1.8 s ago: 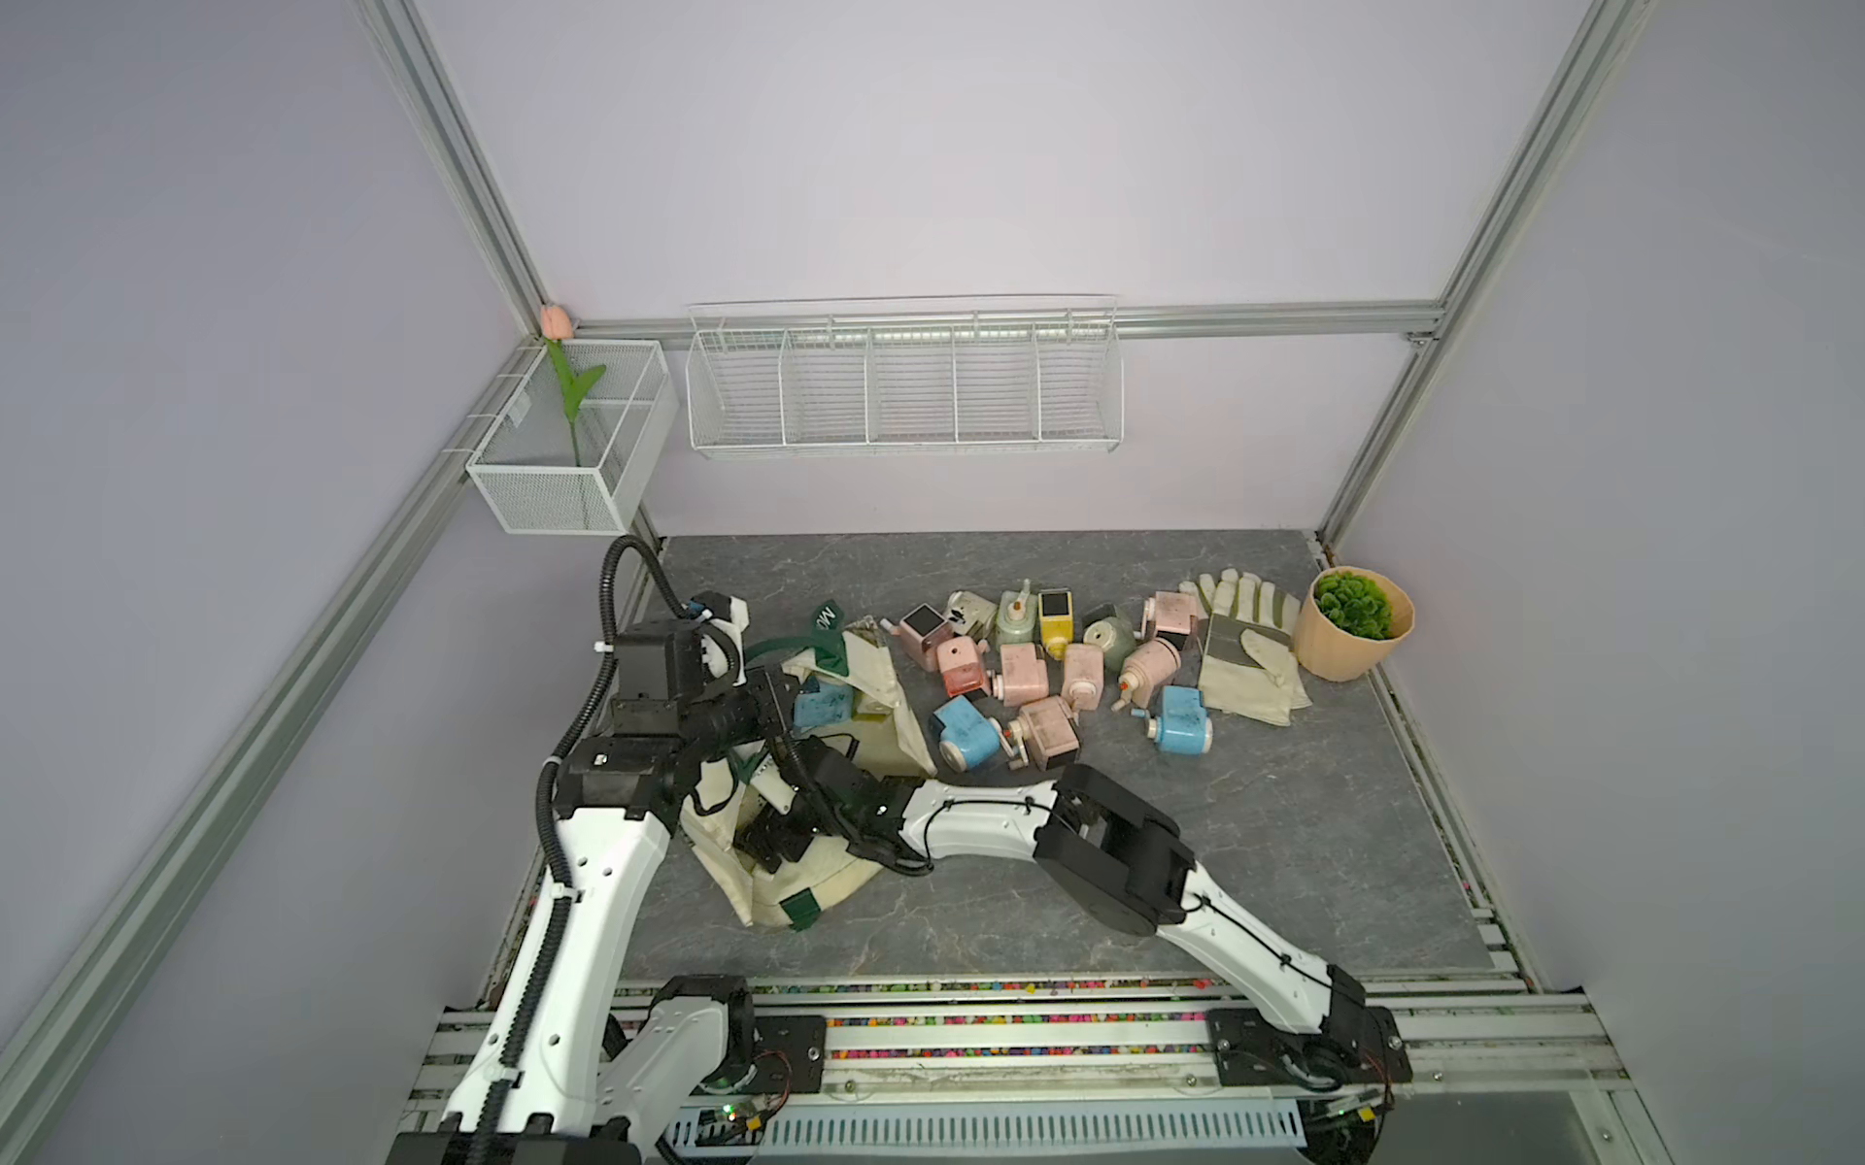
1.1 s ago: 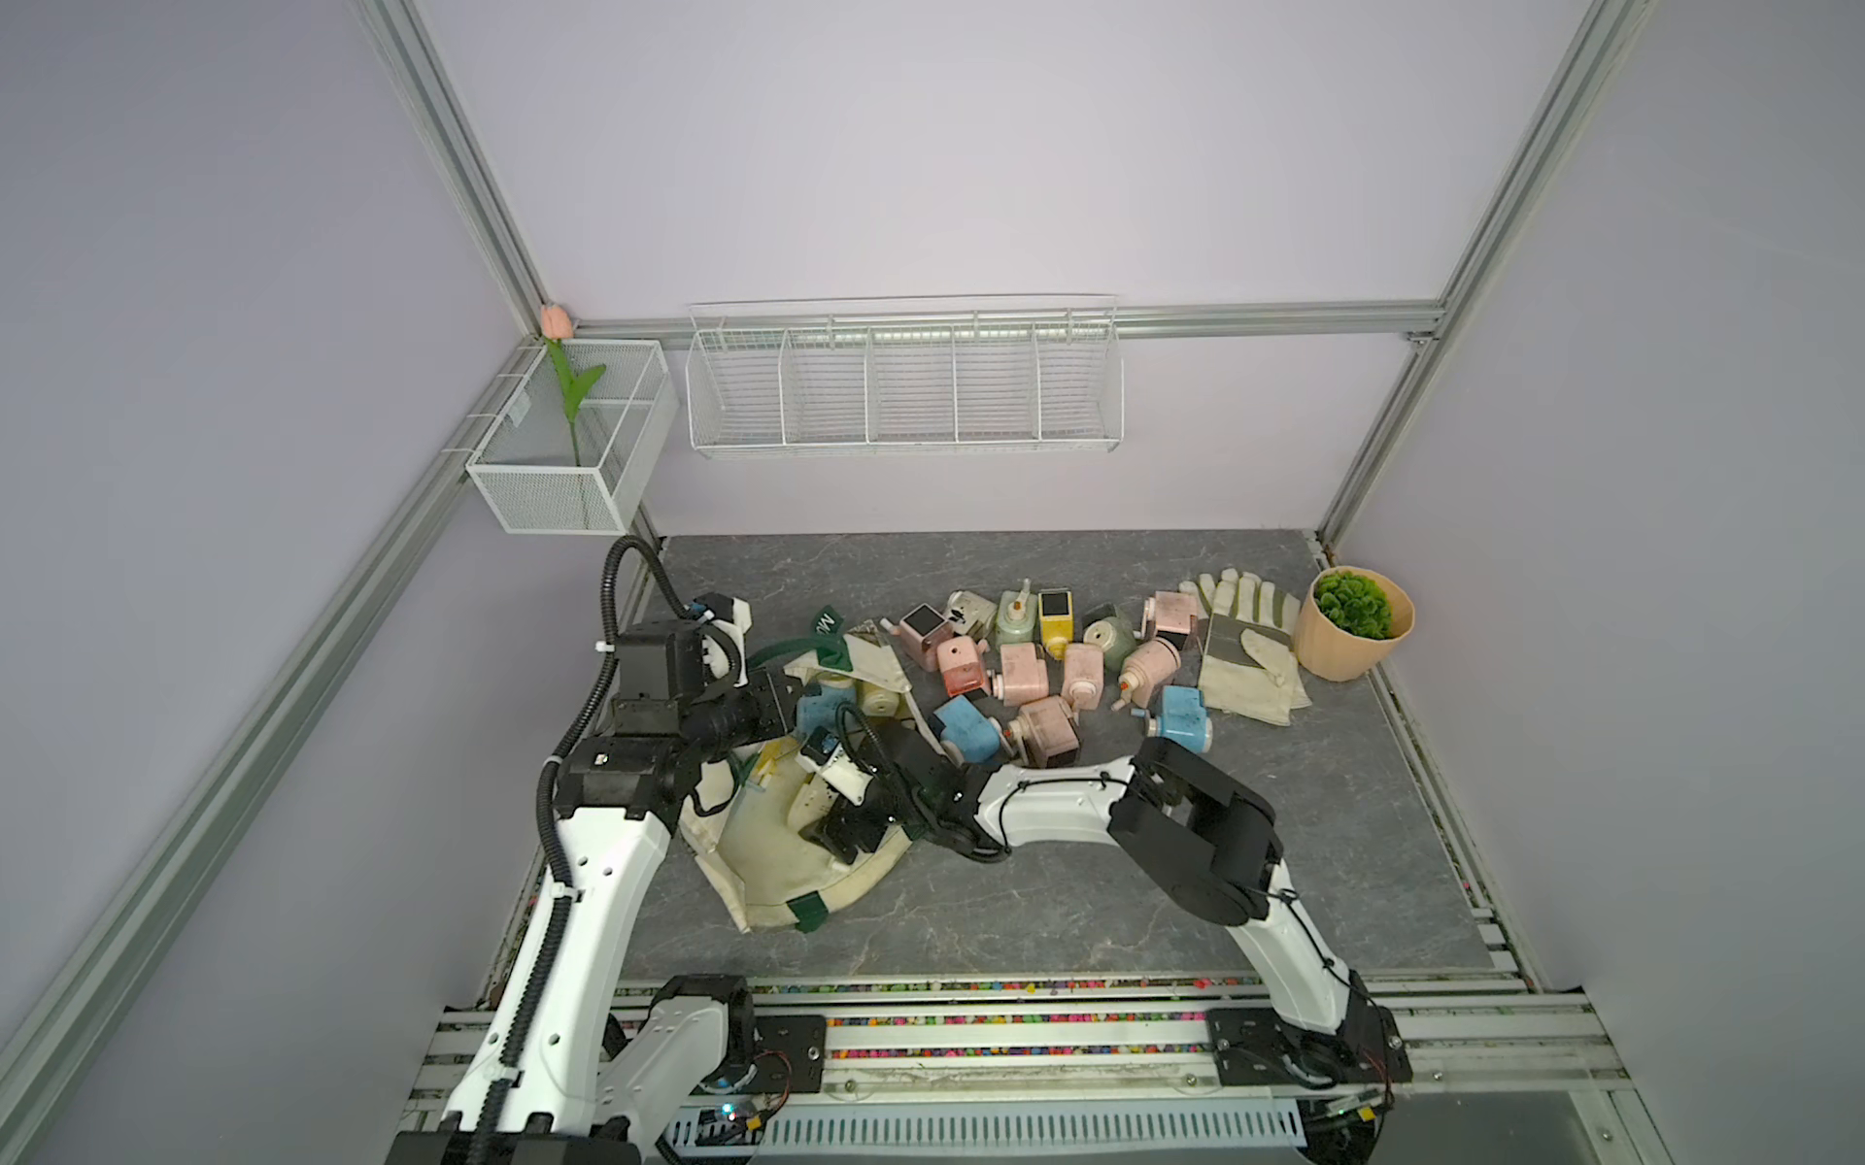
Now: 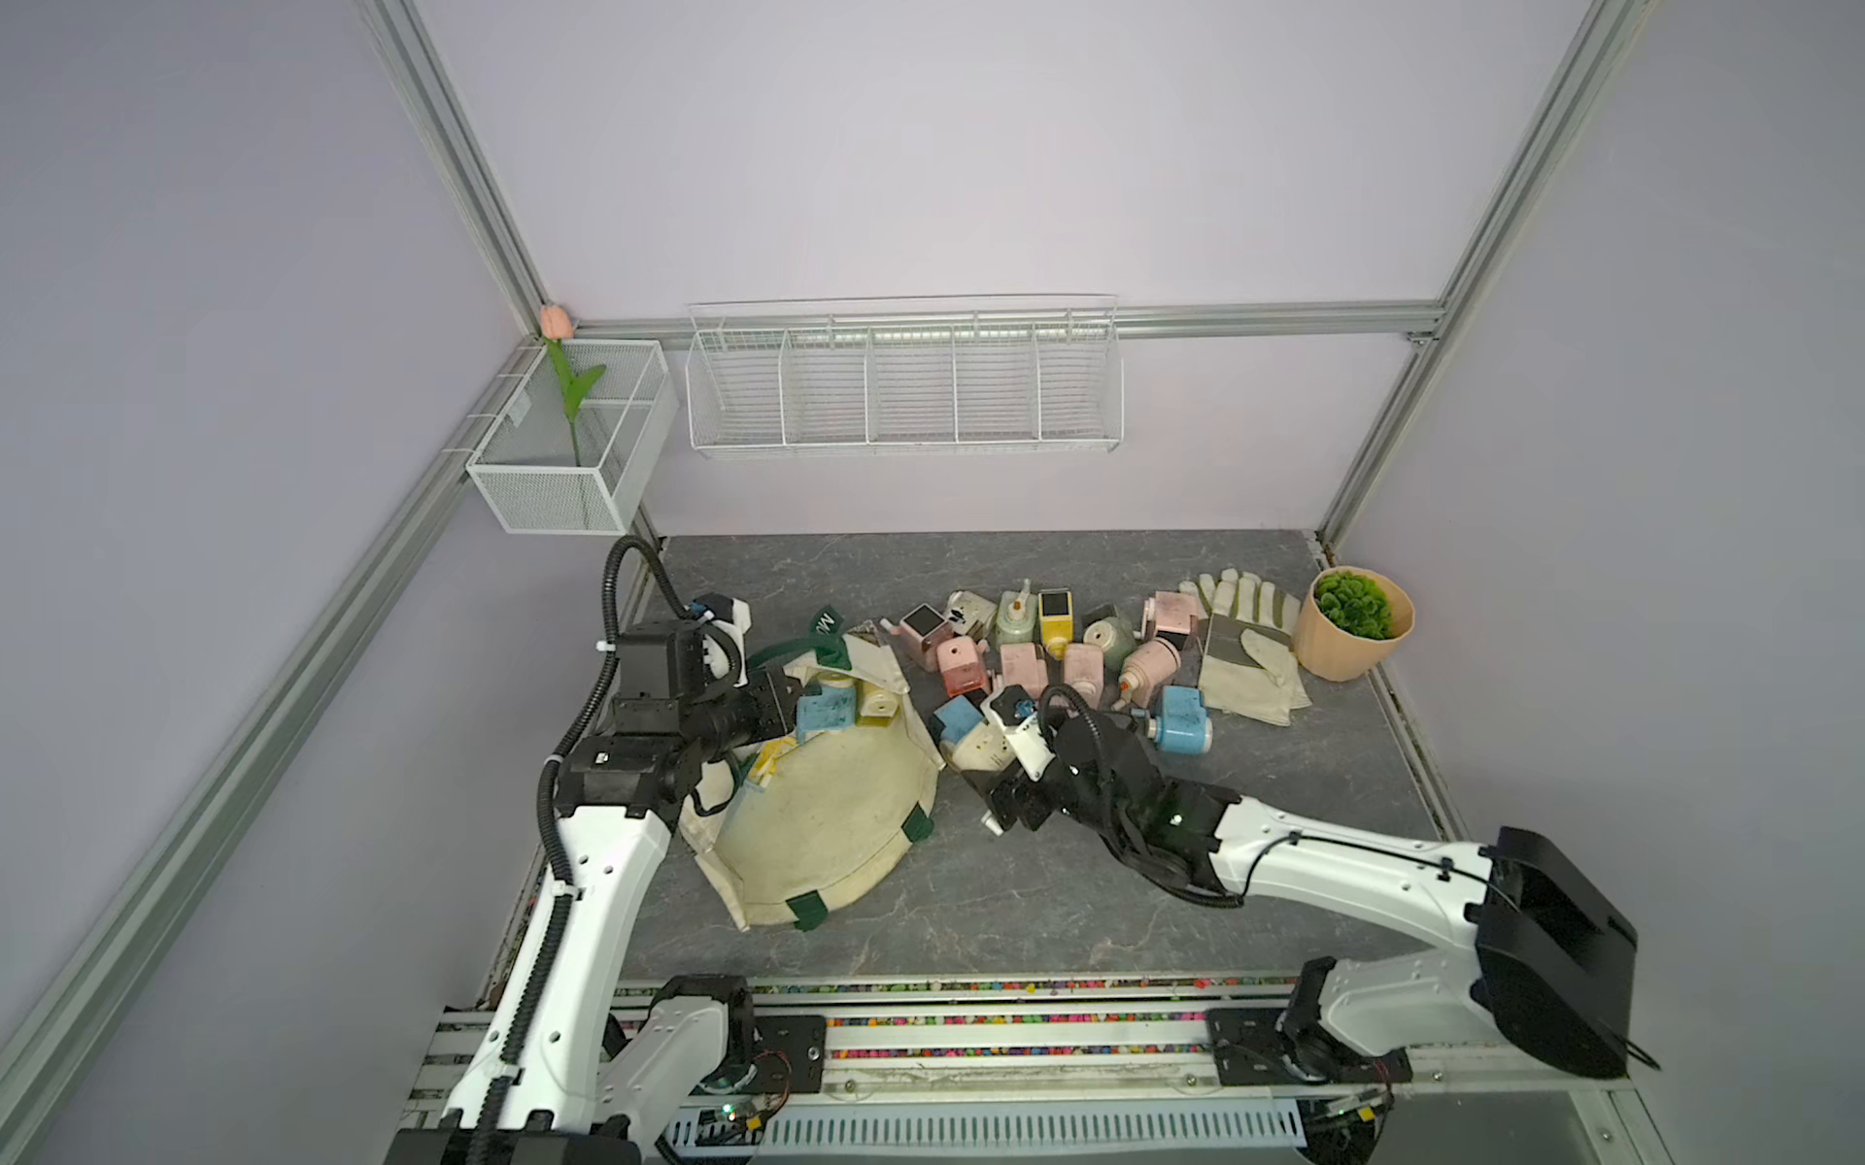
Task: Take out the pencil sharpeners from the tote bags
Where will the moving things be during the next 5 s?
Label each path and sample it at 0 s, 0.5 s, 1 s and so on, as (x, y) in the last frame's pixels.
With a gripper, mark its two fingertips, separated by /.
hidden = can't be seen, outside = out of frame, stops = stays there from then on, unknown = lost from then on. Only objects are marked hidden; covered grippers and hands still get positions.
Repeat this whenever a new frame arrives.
cream pencil sharpener: (985, 751) (1096, 722) (1104, 731) stops
robot's right gripper: (966, 773)/(1014, 723) (1073, 734)/(1136, 715) (1084, 734)/(1144, 724) (1075, 733)/(1138, 724) (1042, 720)/(1109, 700) (923, 834)/(970, 767) (794, 889)/(826, 818) (762, 868)/(797, 794) (726, 846)/(755, 779) (692, 826)/(725, 757) (689, 808)/(719, 754)

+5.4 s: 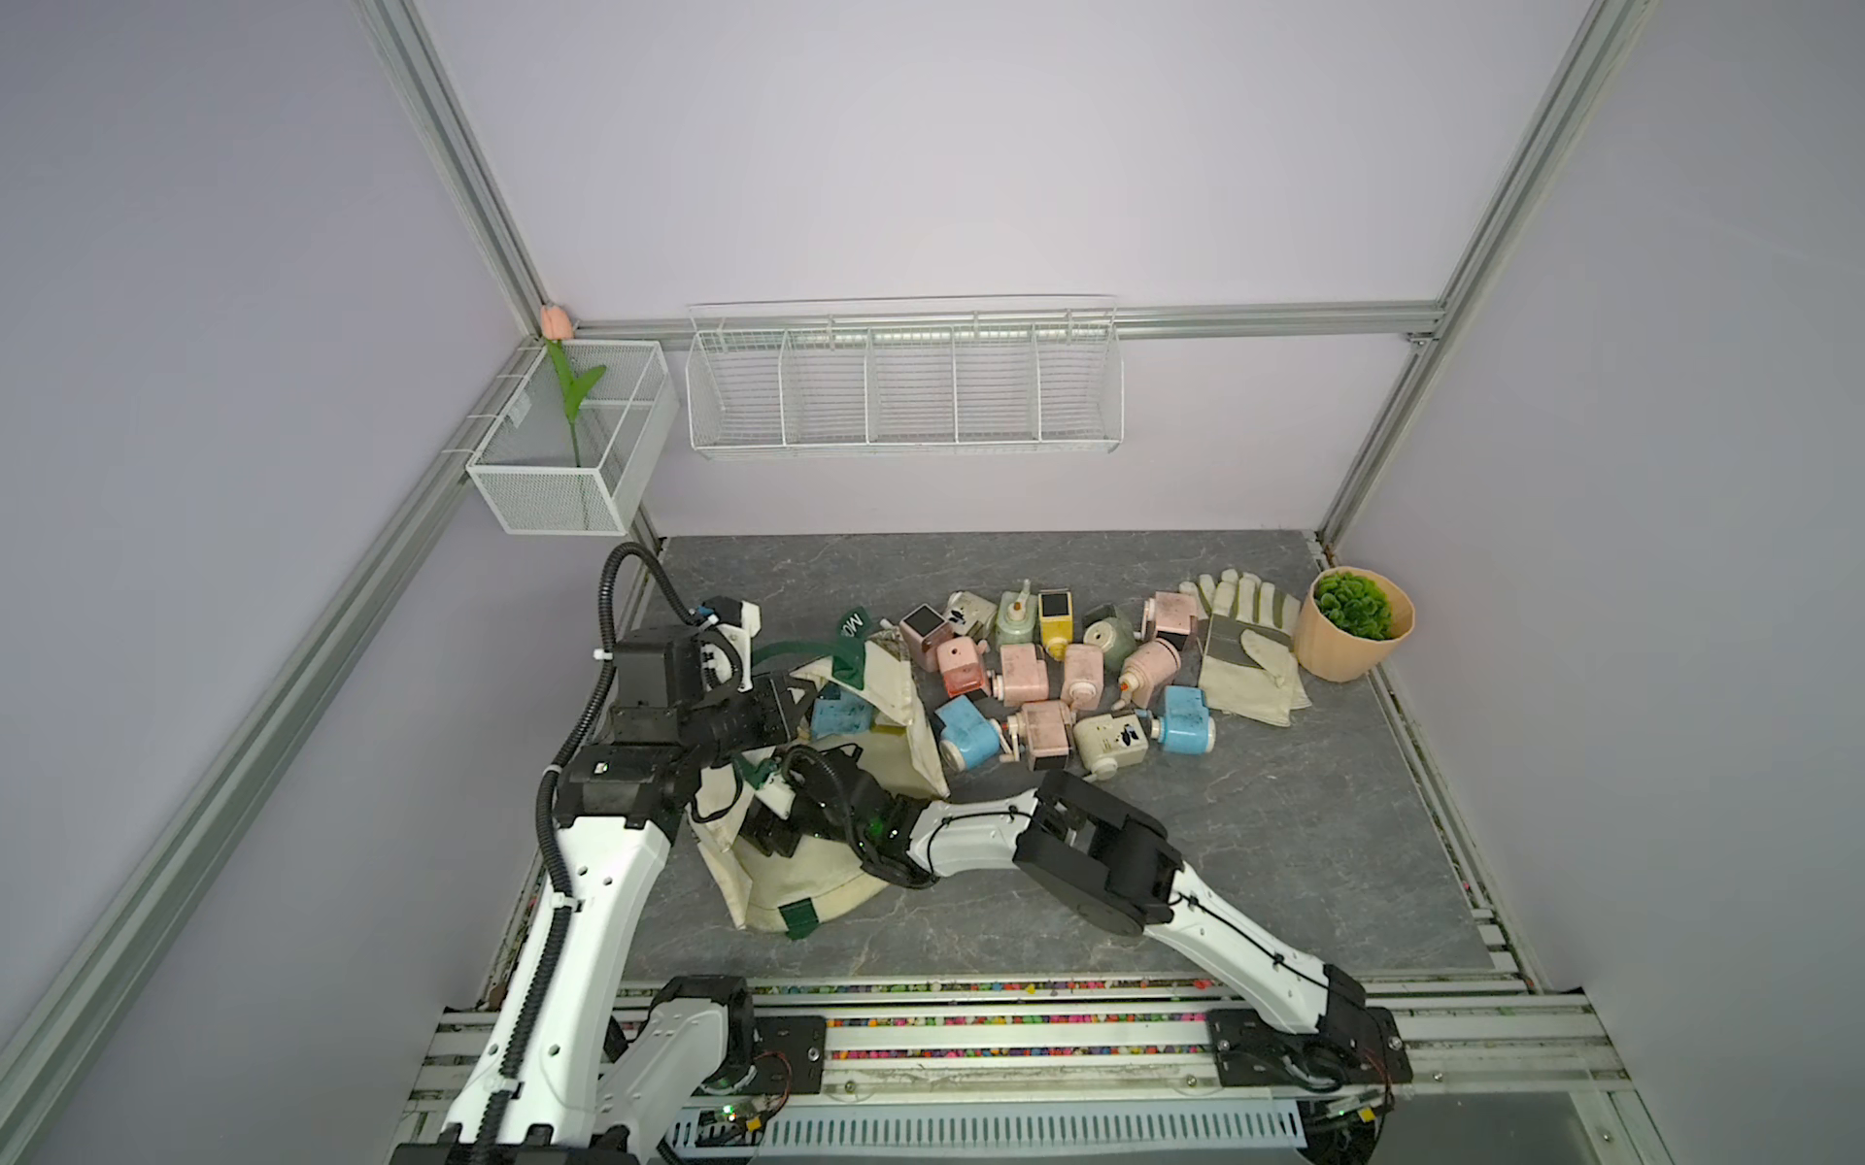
blue pencil sharpener: hidden (790, 818) (798, 824) (855, 826) (955, 786) (1125, 731) (1178, 743) hidden hidden hidden hidden
robot's right gripper: (718, 815)/(742, 770) (761, 832)/(783, 785) (779, 853)/(798, 801) (808, 879)/(823, 819) (928, 813)/(955, 761) (1105, 722)/(1155, 709) (1165, 736)/(1218, 738) (1166, 750)/(1217, 752) (1160, 752)/(1210, 754) (1155, 757)/(1204, 760) (1139, 747)/(1212, 753)

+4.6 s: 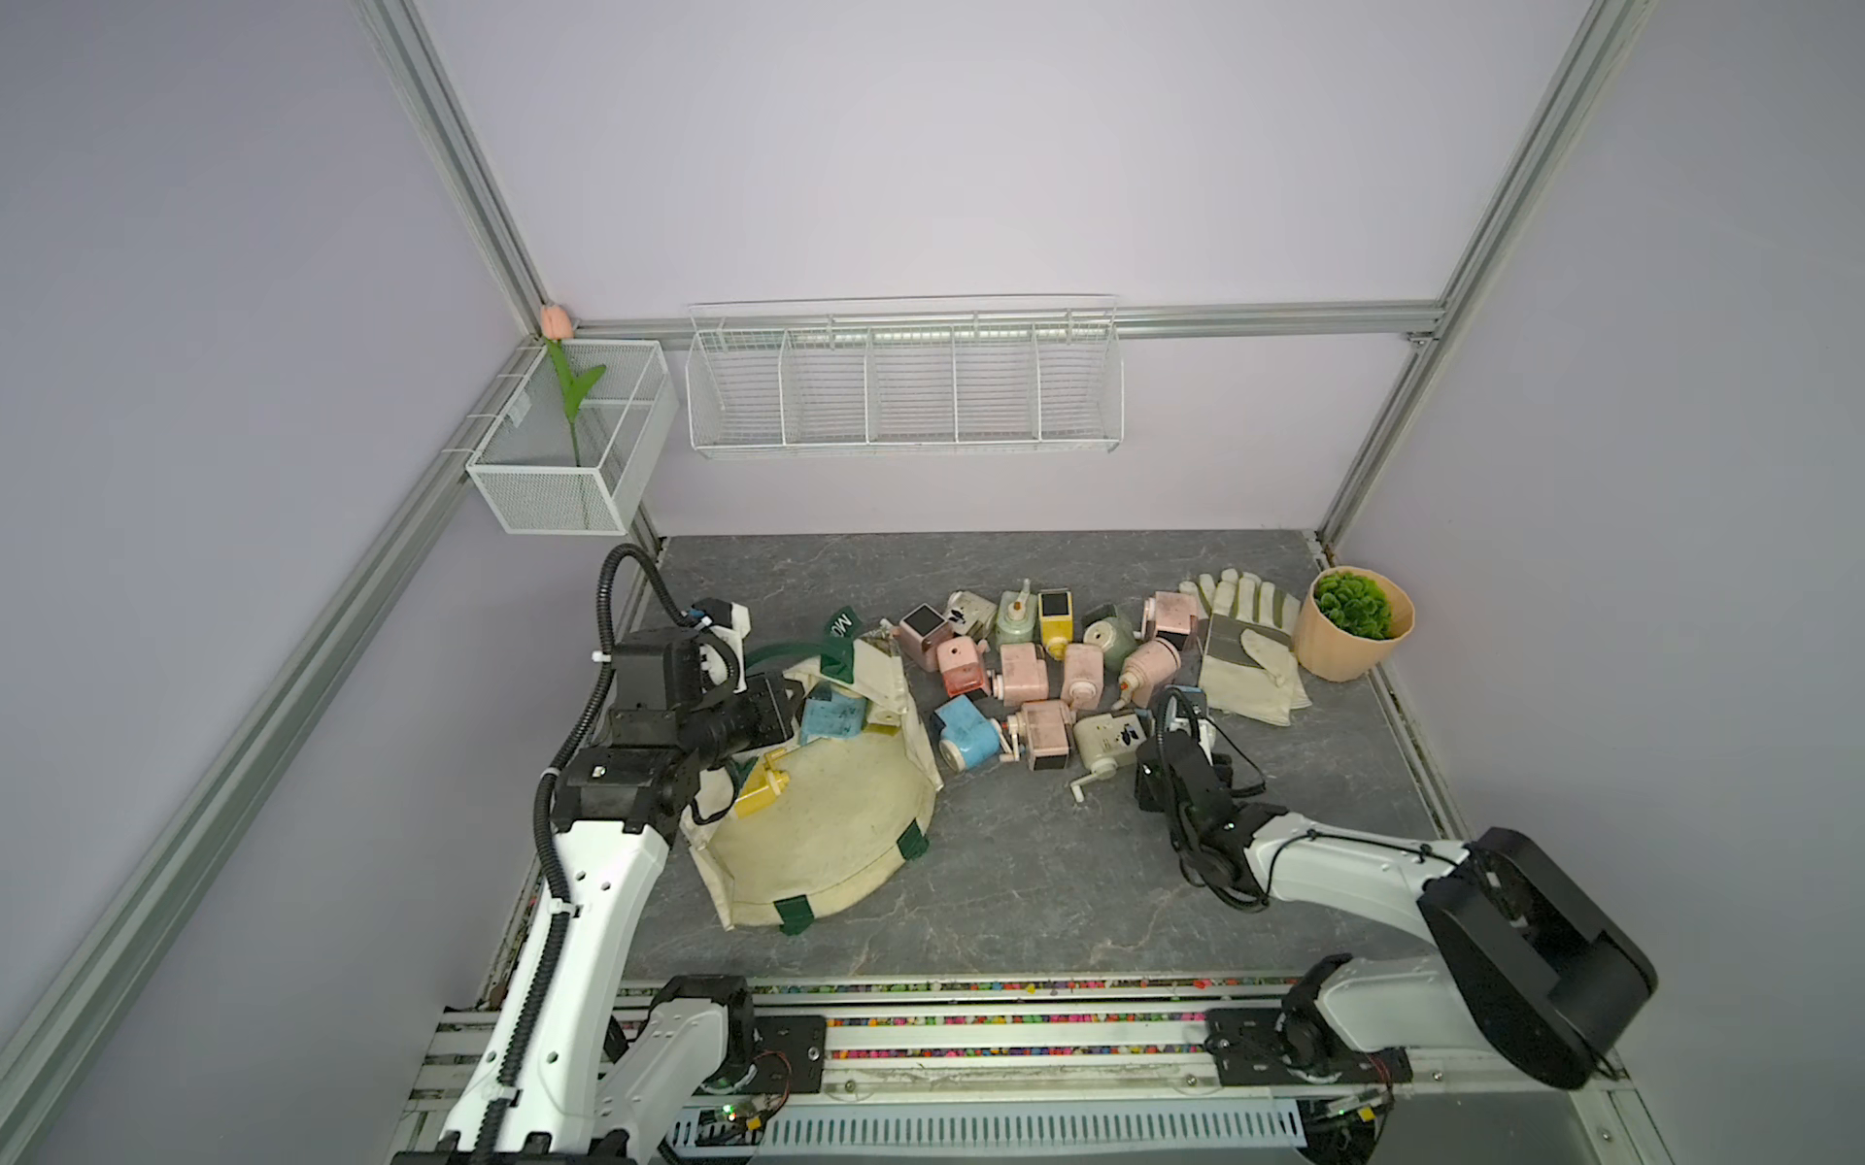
robot's right gripper: (1151, 752)/(1199, 755) (1143, 743)/(1215, 750) (1161, 719)/(1238, 726) (1083, 729)/(1162, 712) (986, 769)/(1051, 722) (909, 829)/(952, 765) (792, 847)/(835, 775) (767, 852)/(811, 784) (869, 788)/(926, 731) (837, 880)/(879, 792) (798, 902)/(829, 819)

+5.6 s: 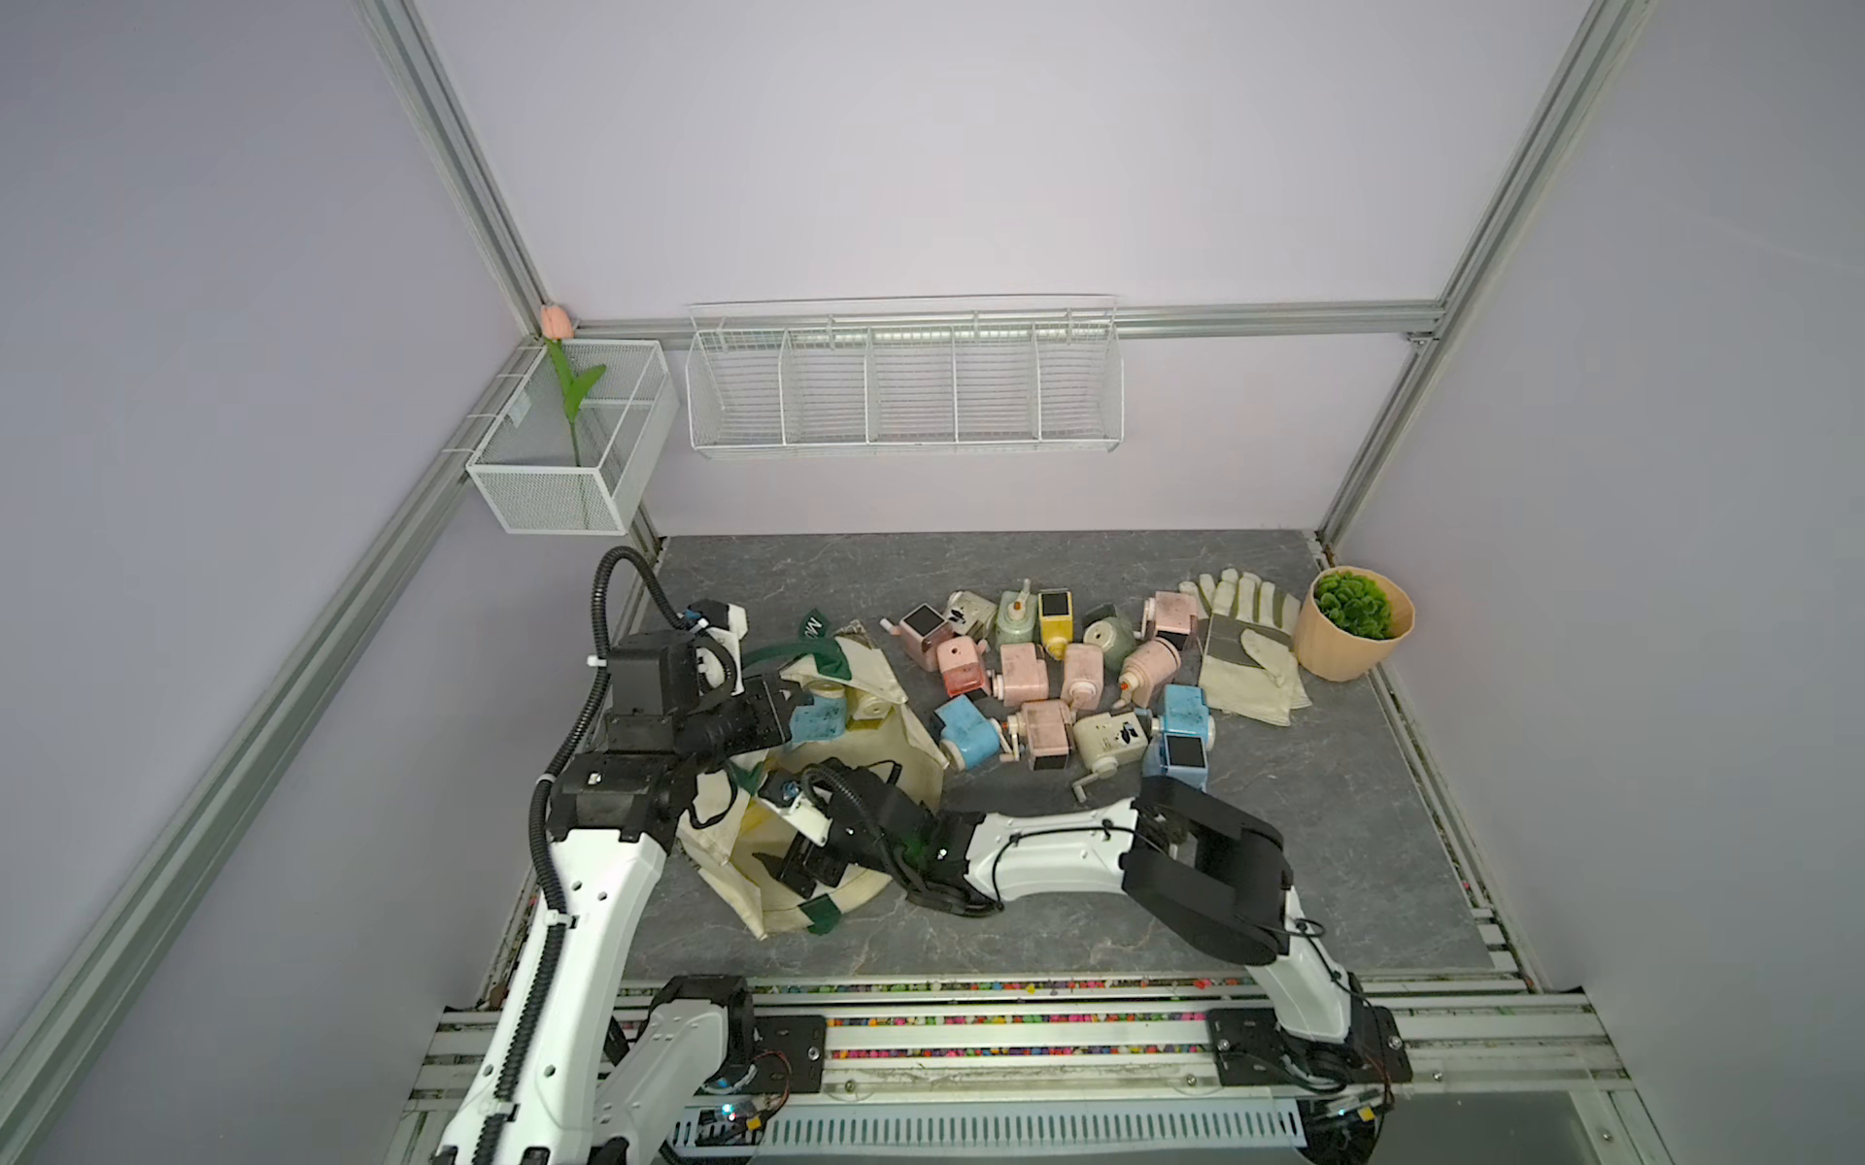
yellow pencil sharpener: (758, 807) (758, 815) hidden hidden (790, 801) (830, 799) (901, 796) (971, 793) stops
robot's right gripper: (755, 854)/(795, 780) (730, 844)/(763, 780) (711, 815)/(751, 756) (714, 812)/(753, 759) (761, 837)/(795, 779) (789, 851)/(818, 780) (874, 878)/(902, 799) (958, 829)/(999, 769) (957, 826)/(999, 775) (932, 815)/(974, 766) (938, 812)/(985, 758)

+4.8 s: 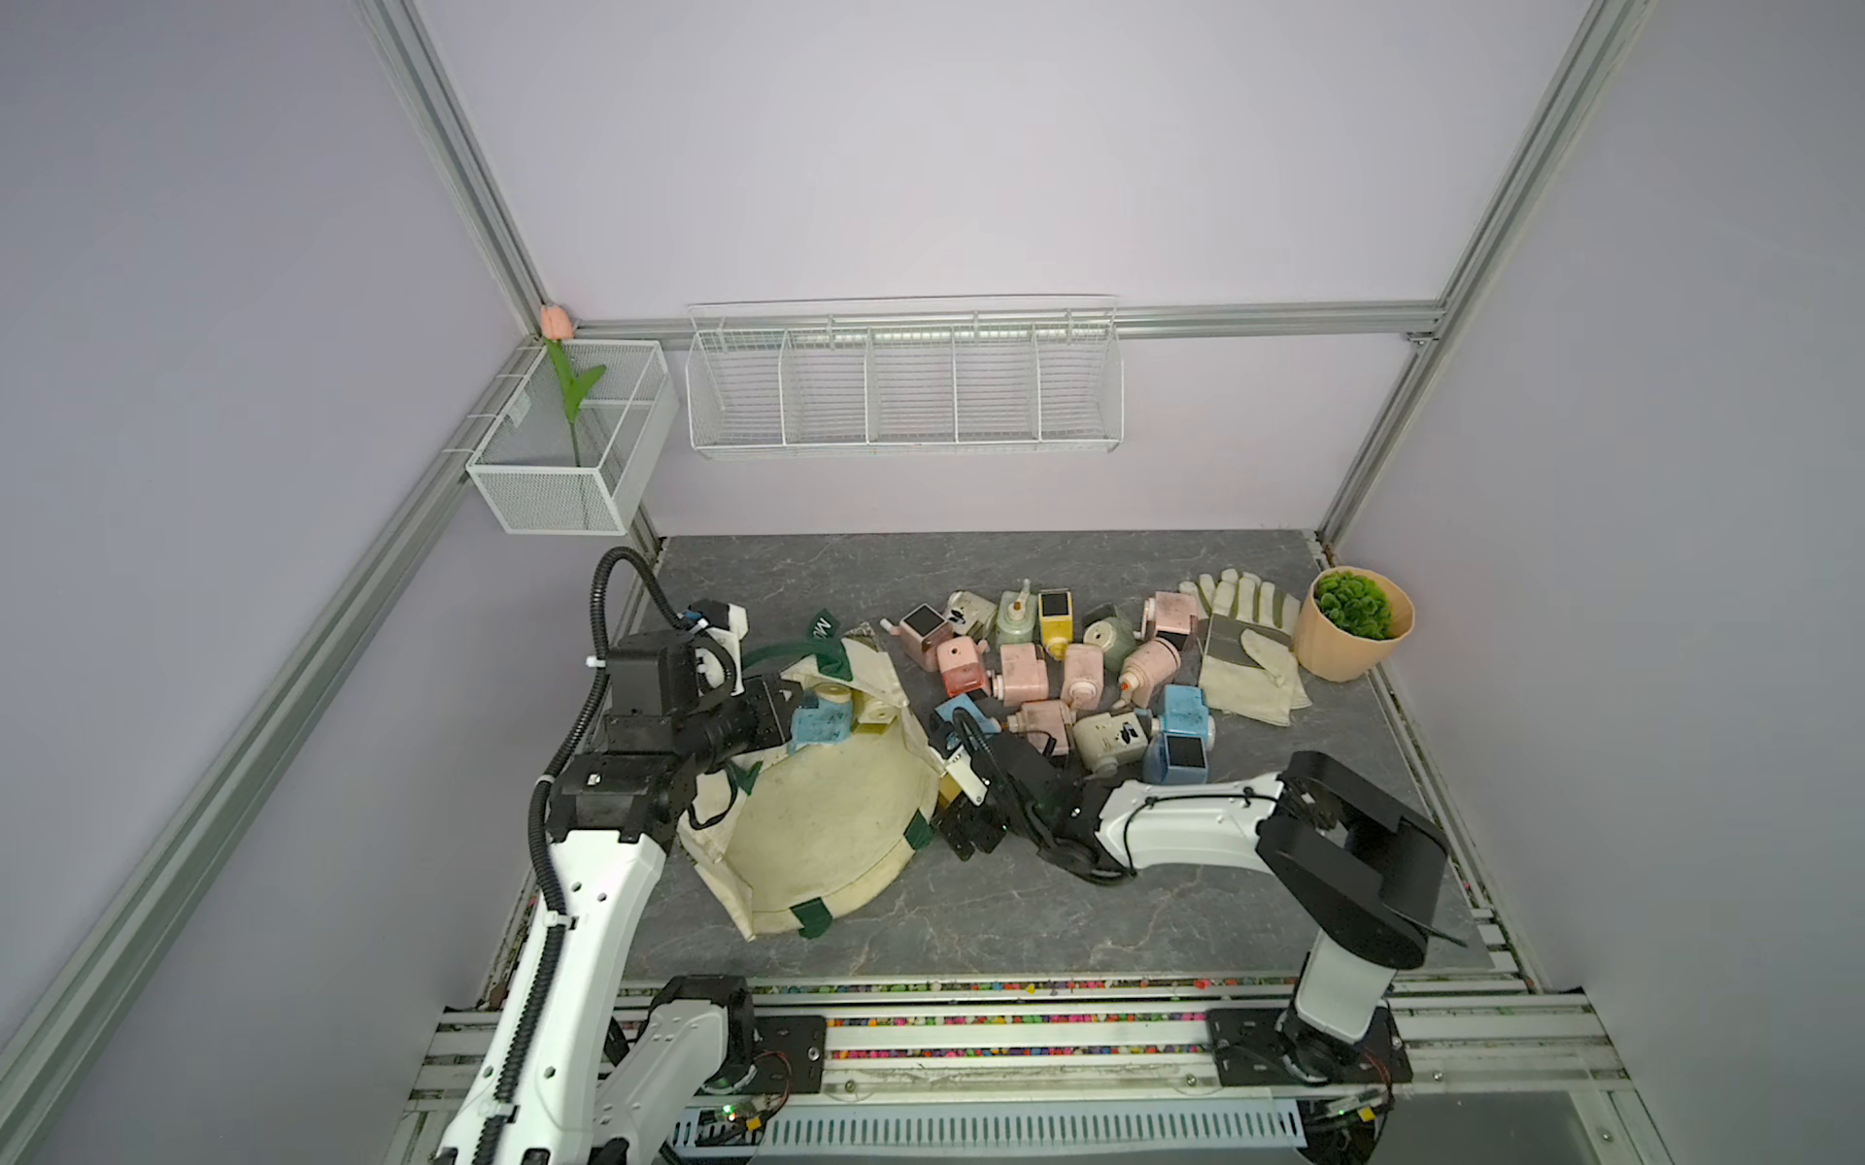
blue pencil sharpener: (822, 719) (822, 719) (822, 720) (822, 724) (822, 725) hidden hidden hidden (812, 769) (823, 785) (881, 772)
robot's right gripper: (932, 816)/(978, 762) (946, 808)/(996, 748) (919, 866)/(955, 790) (785, 869)/(818, 789) (796, 785)/(829, 725) (788, 745)/(821, 687) (784, 752)/(815, 692) (791, 748)/(817, 699) (801, 785)/(824, 735) (807, 816)/(830, 758) (867, 801)/(899, 741)

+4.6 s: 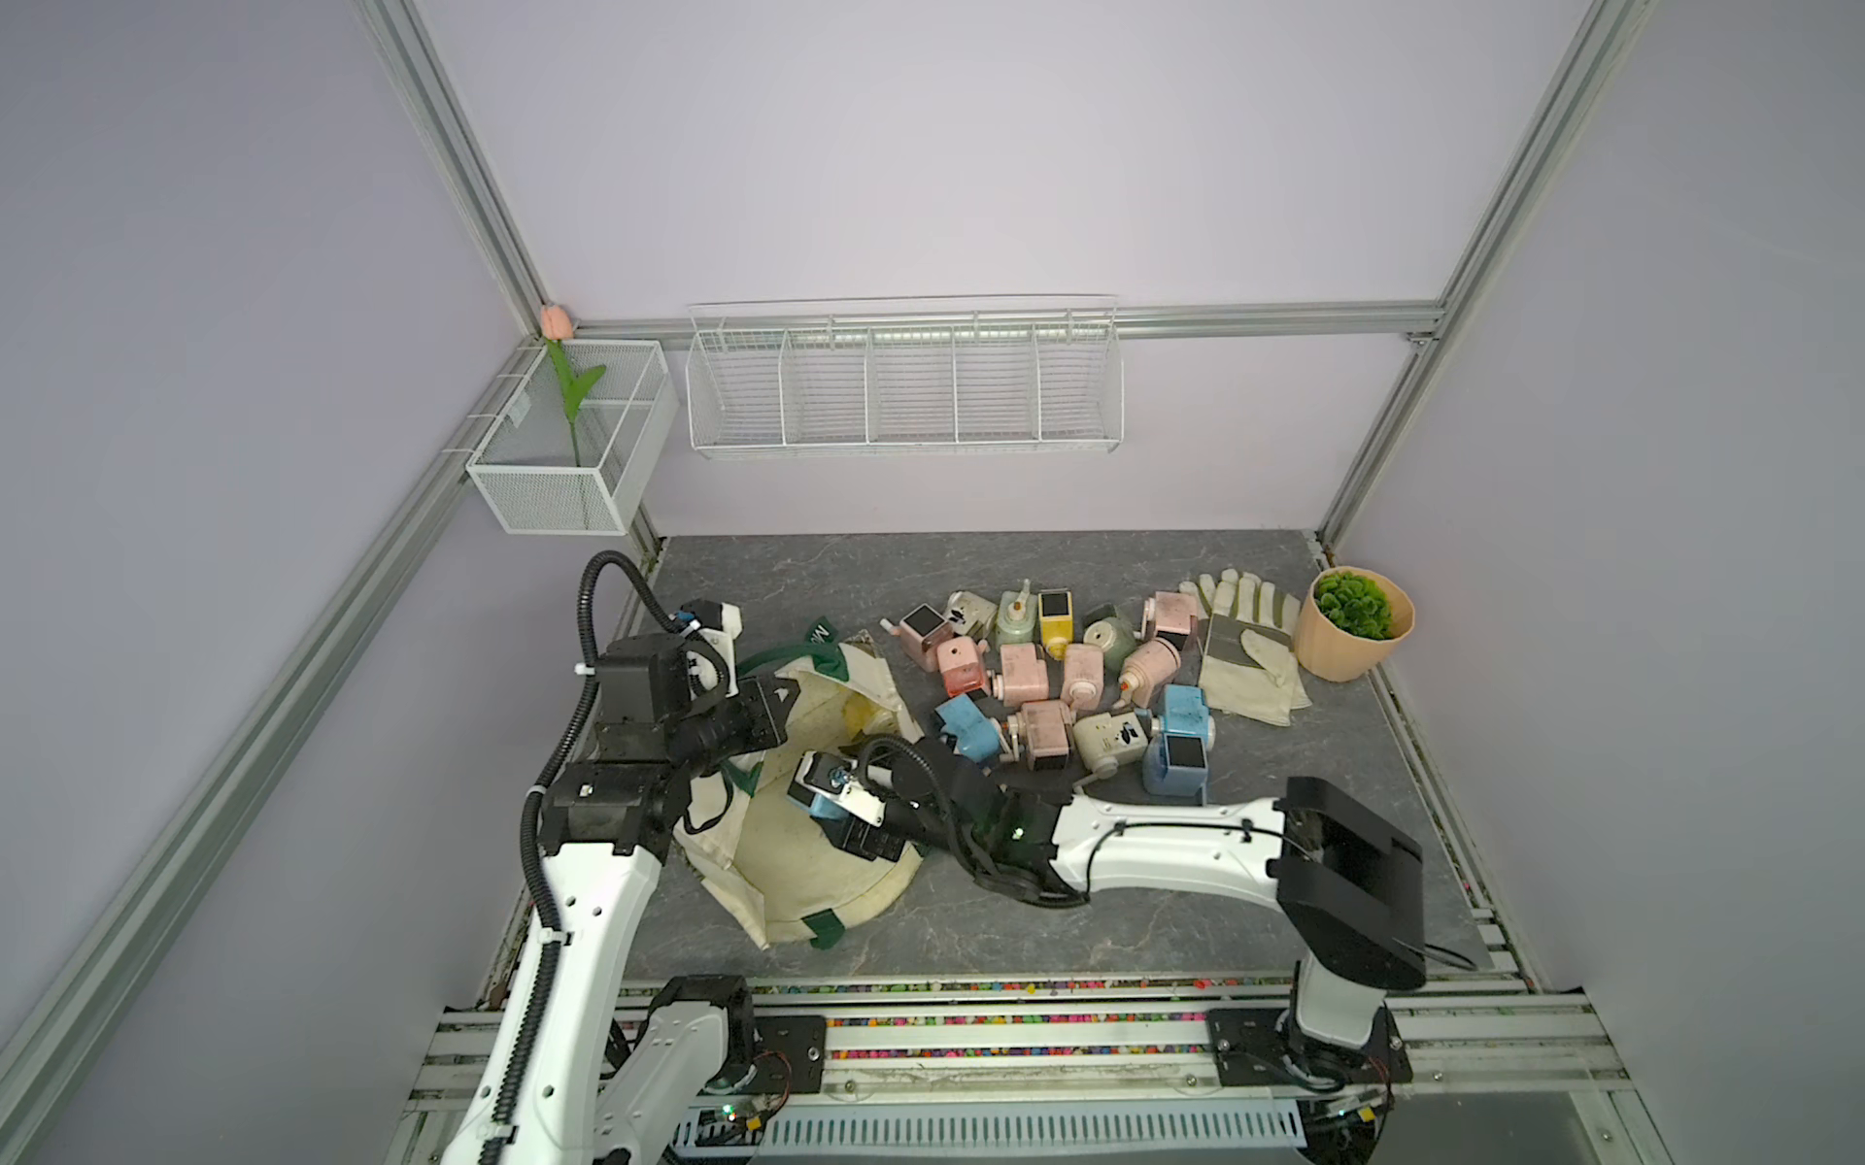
blue pencil sharpener: (825, 783) (902, 768) (1011, 758) (1049, 773) (1055, 791) (1058, 807) stops
robot's right gripper: (815, 813)/(840, 753) (887, 795)/(922, 737) (993, 785)/(1038, 744) (1028, 799)/(1075, 768) (1034, 813)/(1081, 786) (1022, 811)/(1079, 780) (1021, 801)/(1083, 765) (898, 875)/(945, 812) (804, 851)/(852, 793) (819, 771)/(874, 725) (831, 733)/(877, 694)

